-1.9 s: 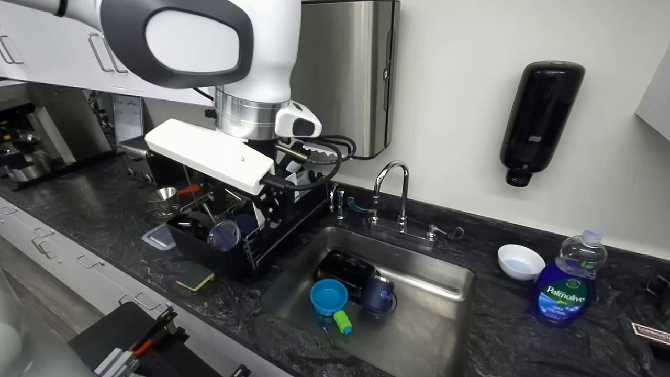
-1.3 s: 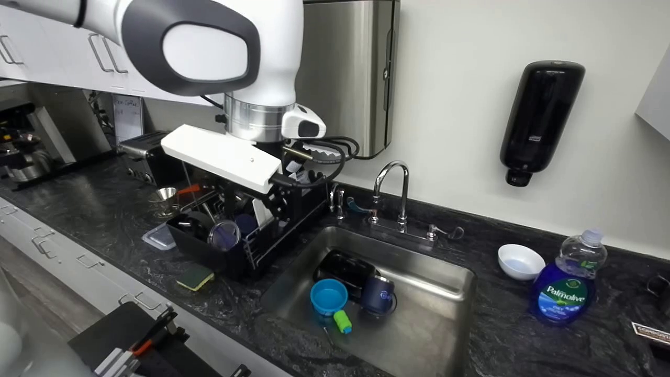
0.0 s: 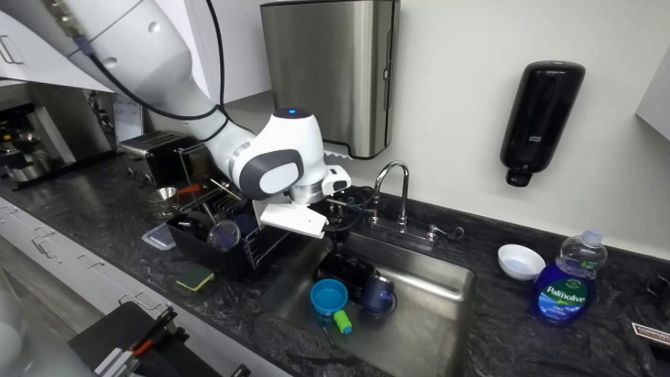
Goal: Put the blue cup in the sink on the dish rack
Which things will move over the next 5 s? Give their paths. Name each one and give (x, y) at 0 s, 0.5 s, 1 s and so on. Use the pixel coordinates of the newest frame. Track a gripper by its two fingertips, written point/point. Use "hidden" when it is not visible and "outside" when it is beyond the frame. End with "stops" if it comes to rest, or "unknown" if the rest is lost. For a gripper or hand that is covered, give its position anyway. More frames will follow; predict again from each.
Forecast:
gripper: (338, 248)/(308, 241) (340, 247)/(310, 240) (339, 247)/(309, 240) (348, 234)/(319, 229) (375, 245)/(347, 239) (370, 246)/(343, 240) (369, 255)/(342, 248) (368, 263)/(342, 254) (371, 264)/(346, 256) (376, 266)/(351, 259) (381, 267)/(356, 260)

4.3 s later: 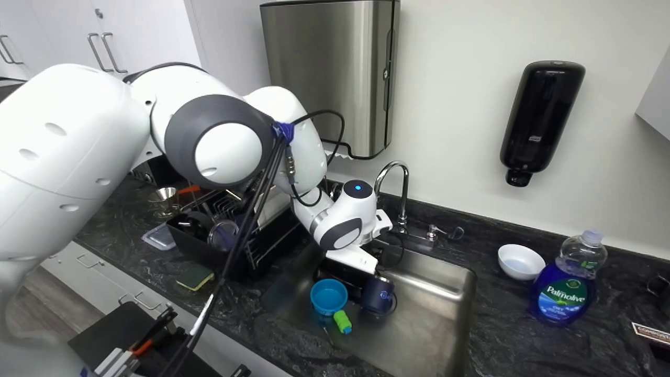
dark blue mug: (378, 296) (378, 296) (378, 296) (378, 297) (377, 298) (377, 300) (376, 301) (376, 304) (377, 309) (378, 315) (380, 318)
gripper: (374, 265)/(349, 257) (381, 267)/(356, 260) (381, 267)/(356, 261) (384, 272)/(359, 266) (379, 281)/(353, 275) (379, 286)/(352, 280) (379, 290)/(351, 284) (379, 297)/(351, 290) (381, 304)/(353, 296) (384, 310)/(355, 301) (387, 311)/(359, 302)

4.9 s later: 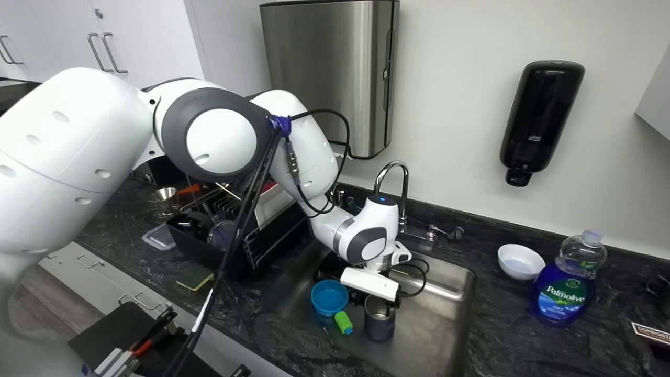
gripper: (388, 313)/(359, 303) (383, 304)/(355, 295) (383, 300)/(357, 290) (383, 300)/(357, 289) (383, 300)/(357, 289) (385, 300)/(359, 290) (385, 302)/(359, 292) (384, 307)/(358, 296) (384, 306)/(359, 296) (377, 305)/(366, 301) (373, 304)/(372, 303)

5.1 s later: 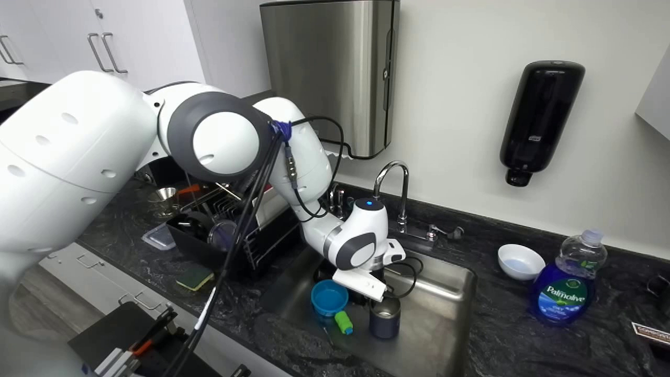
dark blue mug: (384, 316) (386, 317) (385, 312) (381, 305) (371, 296) (359, 293) (350, 289) (340, 287) (339, 287) (339, 287) (333, 283)
gripper: (374, 304)/(372, 303) (375, 304)/(373, 304) (374, 299)/(372, 298) (369, 293)/(367, 292) (360, 284)/(358, 283) (347, 282)/(345, 281) (336, 278)/(334, 277) (330, 276)/(328, 275) stops

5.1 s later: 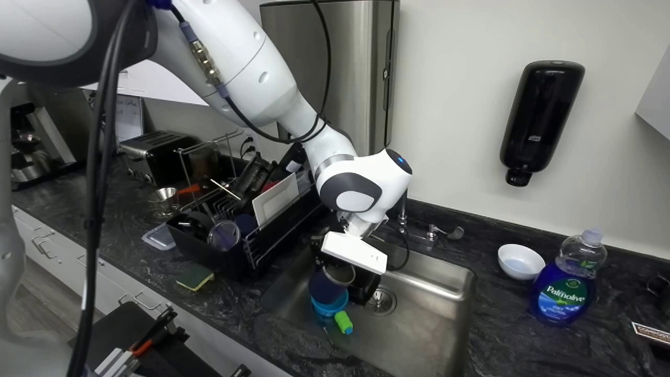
dark blue mug: (331, 282) (306, 265) (282, 249) (257, 233) (234, 218) (220, 209) (206, 202) (196, 203) (187, 208) stops
gripper: (321, 271)/(319, 270) (296, 255)/(294, 255) (269, 240)/(267, 240) (242, 224)/(240, 224) (224, 206)/(221, 205) (220, 190)/(217, 189) (199, 189)/(196, 188) (190, 191)/(187, 190) (182, 195)/(179, 194) stops

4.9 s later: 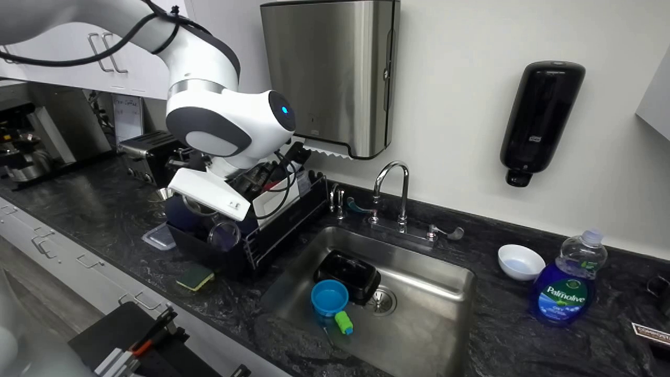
dark blue mug: (187, 208) (175, 204) (170, 187) (174, 184) (174, 185) (174, 185) (171, 184) (164, 183) (159, 180) (156, 173) (156, 173)
gripper: (183, 196)/(180, 195) (168, 194)/(165, 193) (160, 176)/(157, 175) (168, 173)/(165, 172) (166, 176)/(164, 175) (166, 176)/(163, 175) (166, 176)/(163, 175) (157, 174)/(154, 173) (151, 171)/(148, 170) (153, 161)/(150, 160) (154, 163)/(151, 161)

